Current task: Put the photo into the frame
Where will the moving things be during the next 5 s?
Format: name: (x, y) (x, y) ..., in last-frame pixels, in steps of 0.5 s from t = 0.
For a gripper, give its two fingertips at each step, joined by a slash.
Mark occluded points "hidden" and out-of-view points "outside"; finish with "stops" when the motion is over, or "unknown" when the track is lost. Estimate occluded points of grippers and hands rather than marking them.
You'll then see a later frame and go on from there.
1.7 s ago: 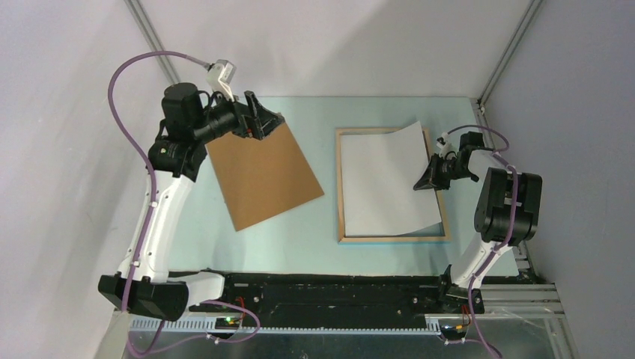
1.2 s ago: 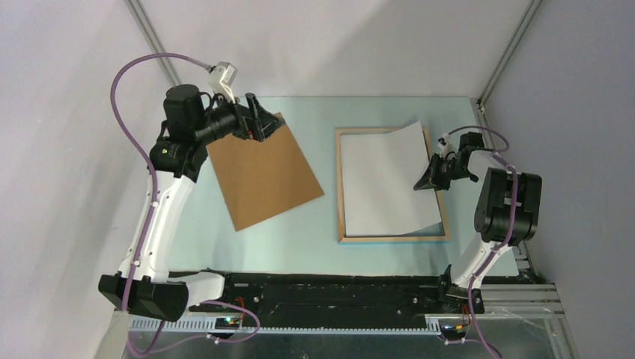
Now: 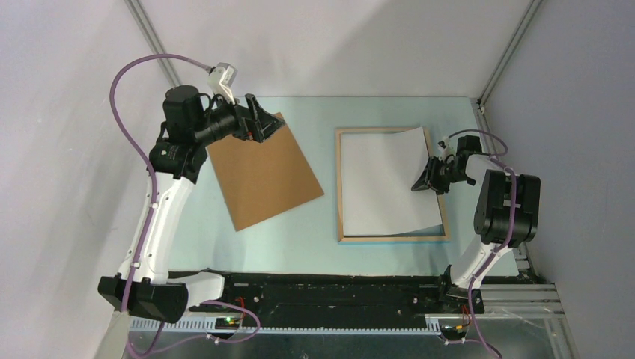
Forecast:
brown backing board: (264, 171) (264, 171) (264, 171) (264, 171) (264, 171) (264, 171) (264, 170) (266, 169) (268, 166) (269, 161) (267, 158)
robot's left gripper: (261, 115)/(284, 121) (259, 116)/(282, 123) (243, 129)/(271, 133) (209, 156)/(238, 154) (205, 186)/(230, 178) (214, 191)/(235, 179) (220, 189)/(239, 177) (225, 186)/(242, 173) (226, 176)/(242, 164) (225, 161)/(242, 151) (225, 156)/(241, 148)
robot's right gripper: (413, 189)/(418, 191) (415, 184)/(428, 190) (420, 171)/(442, 176) (377, 168)/(400, 160) (318, 155)/(338, 141) (297, 163)/(315, 155) (294, 167)/(312, 162) (293, 166)/(310, 163) (297, 167)/(314, 166) (298, 172)/(315, 171) (298, 173)/(313, 173)

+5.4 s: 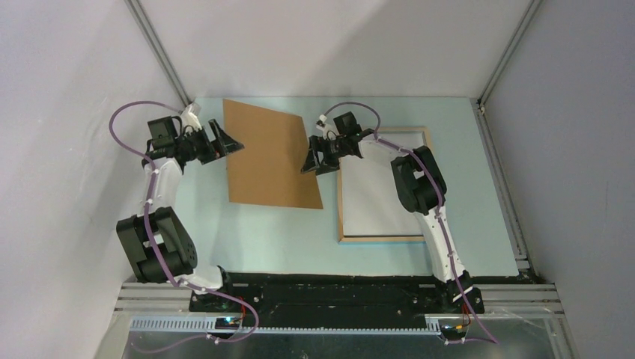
brown backing board: (269, 157) (268, 156) (268, 156) (269, 153) (267, 154) (251, 159) (260, 160) (282, 163) (283, 158) (284, 157) (288, 159)
robot's left gripper: (228, 153)/(244, 146) (238, 153)/(252, 148) (235, 156)/(250, 150) (239, 149)/(243, 147) (239, 147)/(239, 147) (232, 145)/(232, 145) (248, 144)/(248, 144) (273, 146)/(273, 146) (281, 144)/(281, 144) (284, 145)/(284, 145) (296, 152)/(296, 152)
robot's right gripper: (301, 173)/(315, 174) (302, 174)/(314, 177) (301, 175)/(313, 178) (301, 175)/(312, 178) (303, 167)/(316, 169) (306, 151)/(321, 154) (302, 152)/(317, 156) (298, 118)/(314, 124) (311, 106)/(326, 115) (309, 112)/(324, 123) (307, 124)/(321, 134)

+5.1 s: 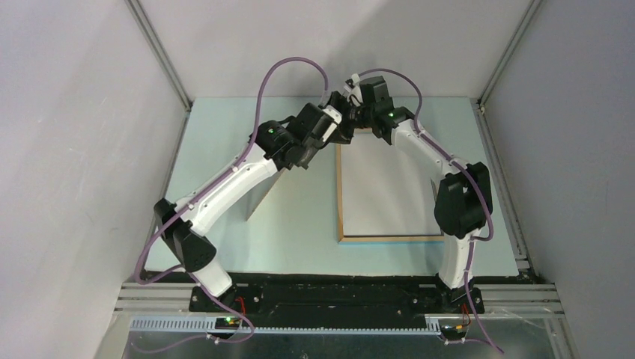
brown backing board: (290, 160) (293, 160) (297, 161) (308, 165) (324, 168) (340, 173) (373, 178) (404, 191) (409, 199) stops
robot's left gripper: (298, 153)/(298, 153) (303, 156)/(310, 161) (303, 153)/(322, 169) (287, 148)/(313, 170) (263, 140)/(291, 157) (264, 138)/(292, 153) (271, 139)/(298, 153) (298, 149)/(321, 157) (325, 162)/(343, 167) (333, 172)/(343, 174) (335, 174)/(343, 176)
robot's right gripper: (308, 130)/(321, 139) (309, 133)/(319, 139) (320, 141)/(322, 142) (336, 148)/(336, 148) (355, 145)/(355, 145) (373, 153)/(373, 153) (413, 159)/(413, 159) (441, 177)/(441, 177) (448, 182)/(448, 182) stops

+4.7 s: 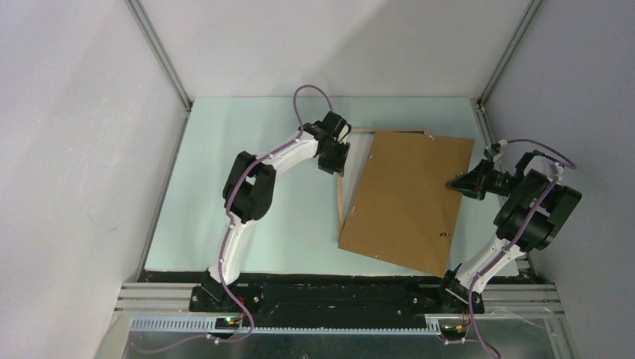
white photo sheet: (388, 183) (388, 183) (384, 184) (362, 187) (344, 187) (336, 190) stops
brown backing board: (407, 202) (407, 202) (406, 202) (397, 200) (378, 191) (361, 187) (354, 183) (344, 183) stops
wooden picture frame: (390, 184) (390, 184) (386, 185) (363, 188) (346, 188) (338, 191) stops
robot's left gripper: (334, 173)/(343, 175) (337, 178)/(343, 179) (337, 178)/(342, 179) (312, 175)/(316, 175) (294, 180)/(297, 180) (288, 185)/(291, 184) (278, 182)/(294, 182) (271, 175)/(290, 174) stops
robot's right gripper: (446, 185)/(446, 185) (447, 184)/(447, 184) (445, 185)/(445, 185) (435, 182)/(435, 182) (413, 173)/(413, 173) (392, 166)/(392, 166) (385, 160)/(385, 160) (375, 158)/(375, 158) (368, 160)/(368, 160) stops

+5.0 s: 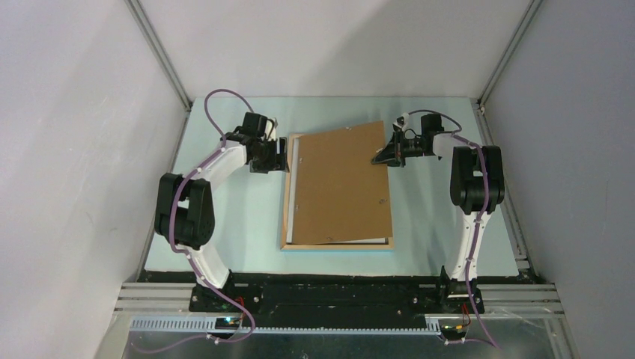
robot's right gripper: (372, 162)/(372, 162) (374, 161)/(374, 161) (380, 159)/(380, 159) (377, 153)/(377, 153) (368, 147)/(368, 147) (368, 152)/(368, 152) (370, 158)/(370, 158) (375, 161)/(375, 161) (371, 157)/(371, 157) stops

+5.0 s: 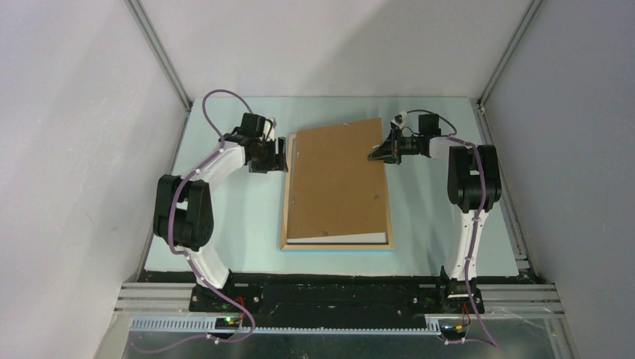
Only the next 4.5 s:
robot's right gripper: (368, 158)/(368, 158) (368, 161)/(368, 161) (366, 162)/(366, 162) (366, 163)/(366, 163) (365, 164)/(365, 164) (365, 163)/(366, 167) (364, 161)/(369, 169) (363, 165)/(372, 174) (359, 166)/(369, 174) (357, 167)/(368, 174)

